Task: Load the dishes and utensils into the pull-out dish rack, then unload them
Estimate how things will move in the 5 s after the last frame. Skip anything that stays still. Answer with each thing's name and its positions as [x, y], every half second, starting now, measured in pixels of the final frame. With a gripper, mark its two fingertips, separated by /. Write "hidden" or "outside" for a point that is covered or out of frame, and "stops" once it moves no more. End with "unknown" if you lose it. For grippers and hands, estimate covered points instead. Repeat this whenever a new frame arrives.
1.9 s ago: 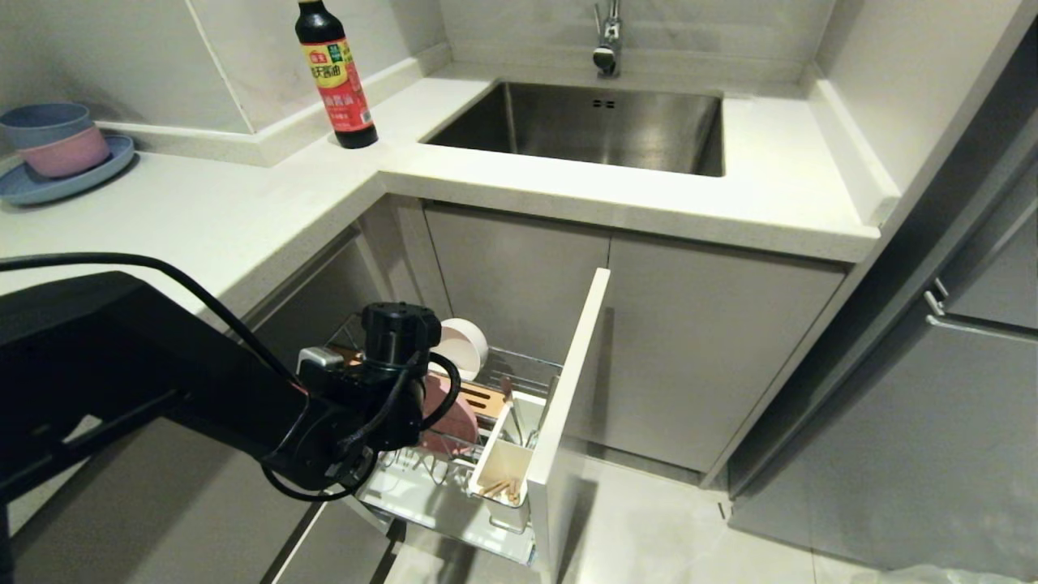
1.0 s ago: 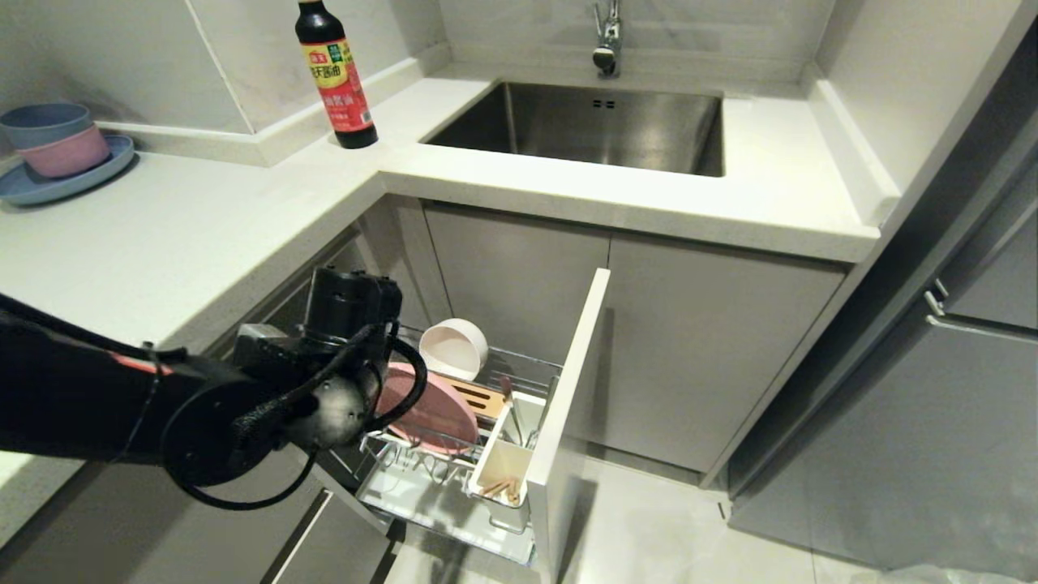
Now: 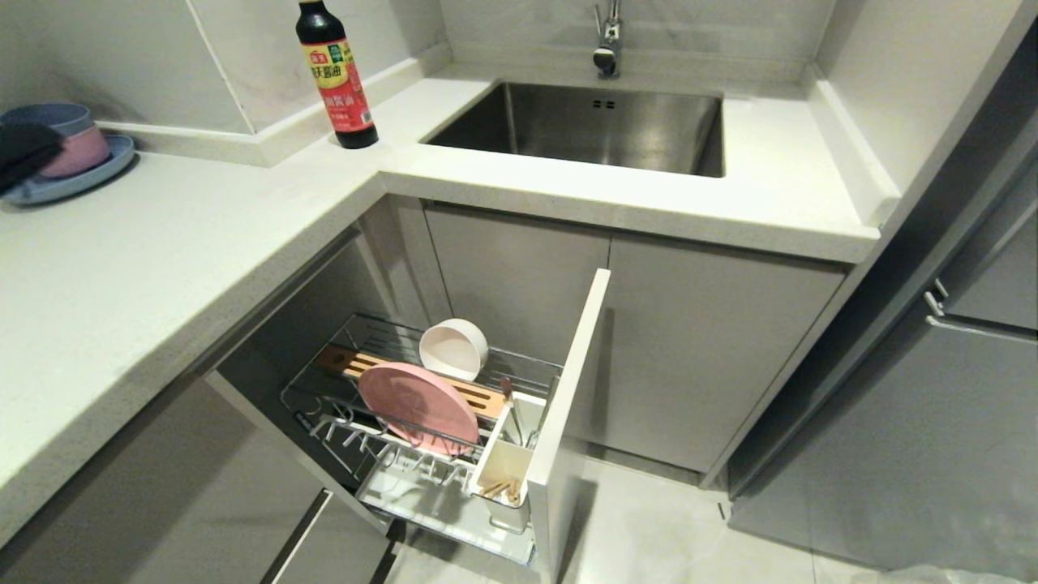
robot's left gripper: [64, 153]/[65, 151] outside outside outside outside outside outside outside outside outside outside

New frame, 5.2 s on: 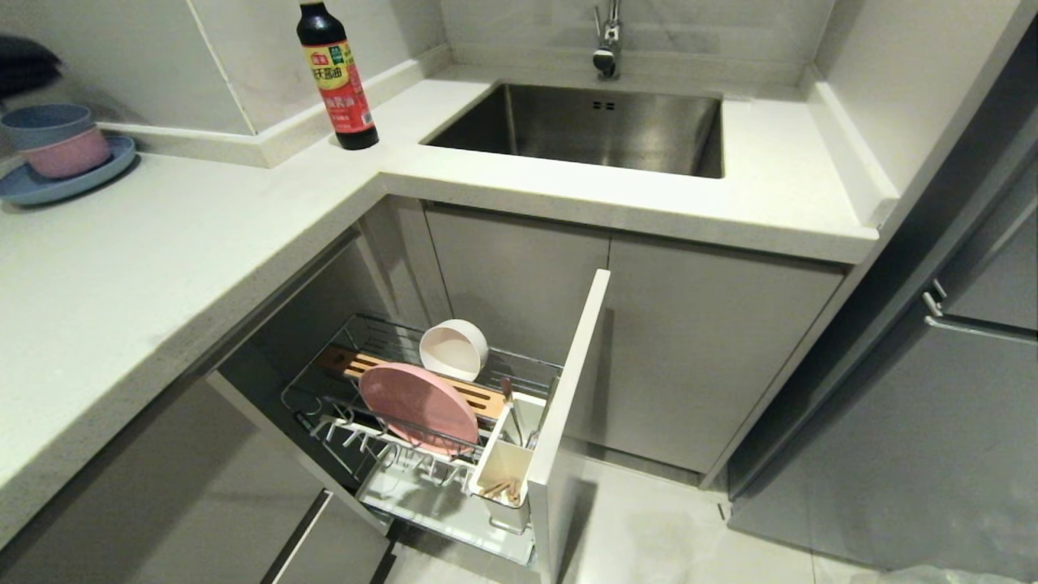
robot's left gripper: [62, 76]/[63, 73] [259, 313]/[261, 311] [295, 381]/[341, 336] [310, 401]/[375, 337] [347, 430]/[406, 363] [371, 430]/[422, 367] [385, 432]/[432, 372] [391, 430]/[436, 372] [394, 427]/[438, 368] [402, 413]/[429, 378] [414, 398]/[420, 389]

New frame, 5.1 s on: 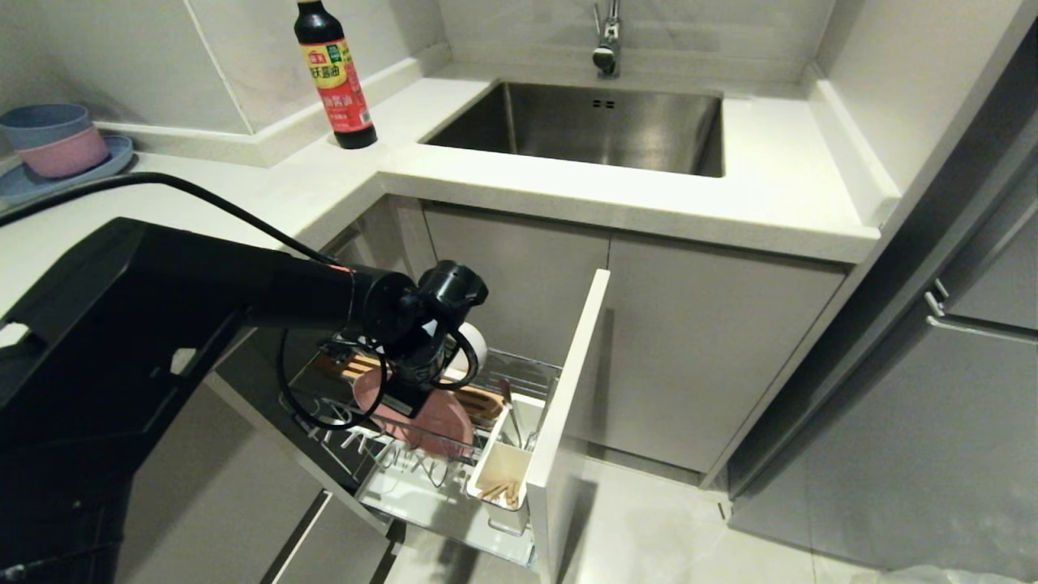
pink plate: [412, 410] [395, 390] [389, 364] [370, 304] [132, 210] hidden hidden hidden [3, 297] [9, 296] [16, 294]
robot's left gripper: [414, 397]/[420, 389] [401, 370]/[407, 361] [399, 335]/[406, 327] [372, 253]/[382, 242] [128, 132]/[146, 123] outside outside outside [20, 264]/[38, 265] [42, 278]/[59, 279] [40, 274]/[72, 276]

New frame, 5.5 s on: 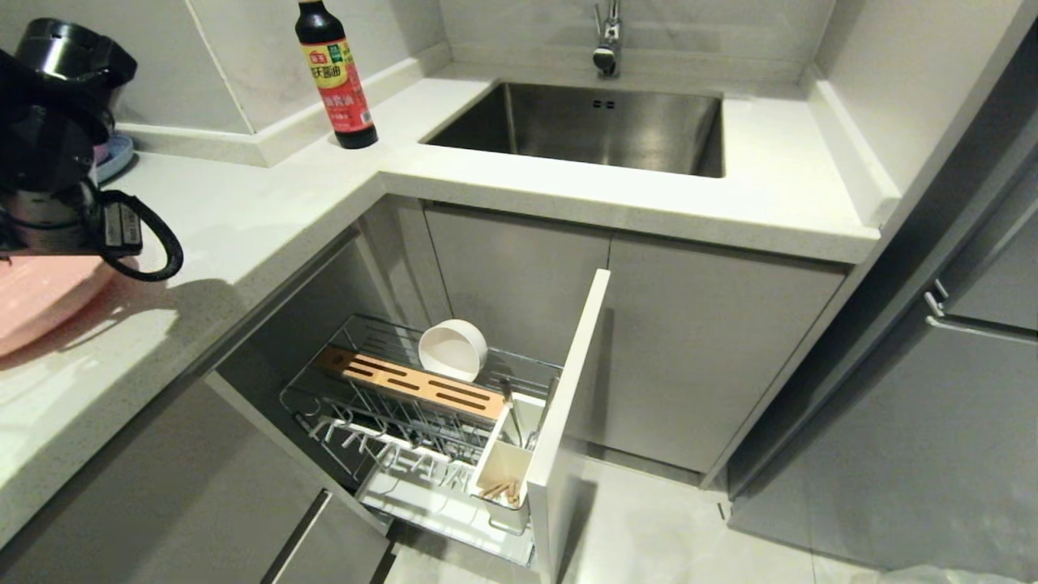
robot's left gripper: outside/[108, 262] [33, 239]/[165, 222] [83, 235]/[143, 217] [255, 313]/[257, 311] [359, 343]/[360, 342] [407, 351]/[408, 350] [413, 364]/[430, 350] [407, 368]/[446, 333] [418, 365]/[463, 326] [421, 367]/[468, 328] [433, 357]/[460, 334]

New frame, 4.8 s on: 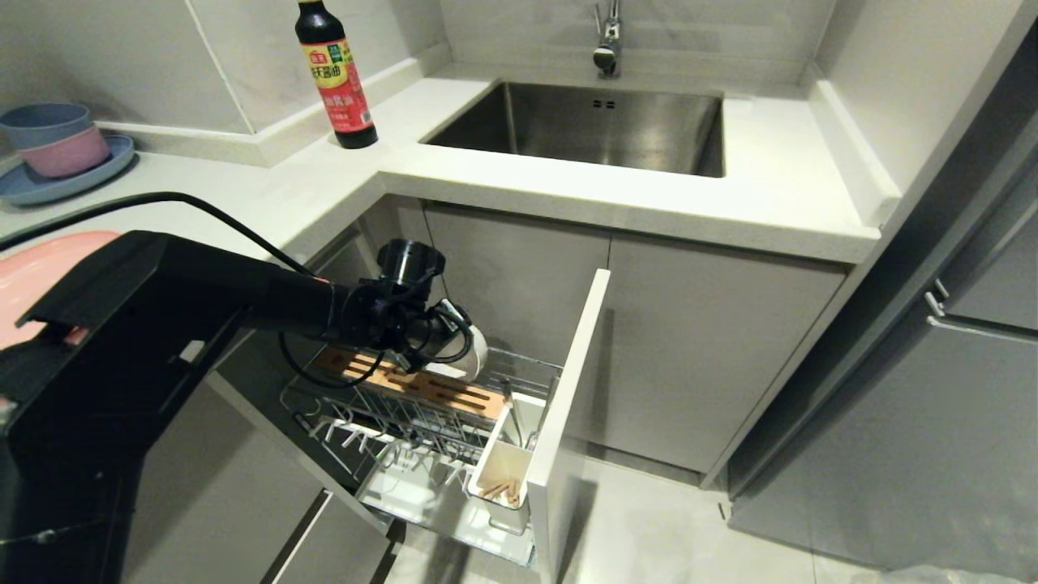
white bowl: [452, 349] [444, 350] [431, 347] [428, 347] [428, 347] [428, 347] [428, 347] [425, 345] [416, 338] [408, 334] [398, 332]
robot's left gripper: [425, 363]/[464, 330] [446, 345]/[447, 345] [446, 341]/[447, 341] [418, 352]/[433, 338] [393, 357]/[428, 324] [406, 364]/[446, 325] [408, 359]/[449, 319] [415, 353]/[443, 327] [431, 342]/[433, 340] [432, 336]/[433, 335] [426, 314]/[427, 314]

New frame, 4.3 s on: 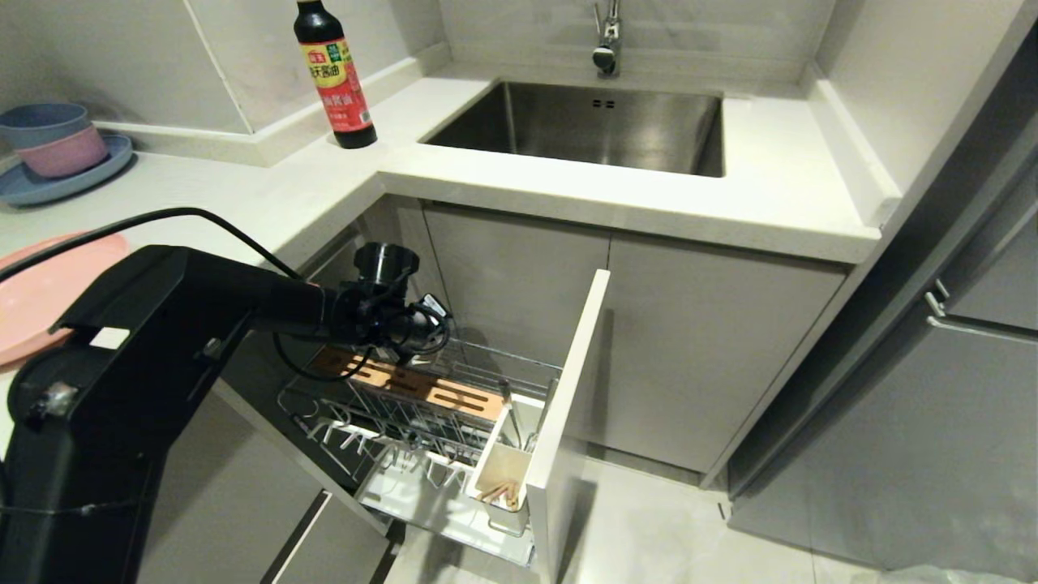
white bowl: [415, 336] [400, 332] [400, 333] [403, 336] [352, 307] [181, 252] [20, 218] hidden [0, 298] stops
robot's left gripper: [431, 341]/[433, 339] [428, 324]/[429, 323] [426, 309]/[427, 308] [446, 323]/[447, 322] [416, 292]/[417, 291] [255, 233]/[257, 233] [29, 211]/[32, 210] outside [15, 299]/[17, 299] [28, 308]/[30, 308] [21, 310]/[37, 309]

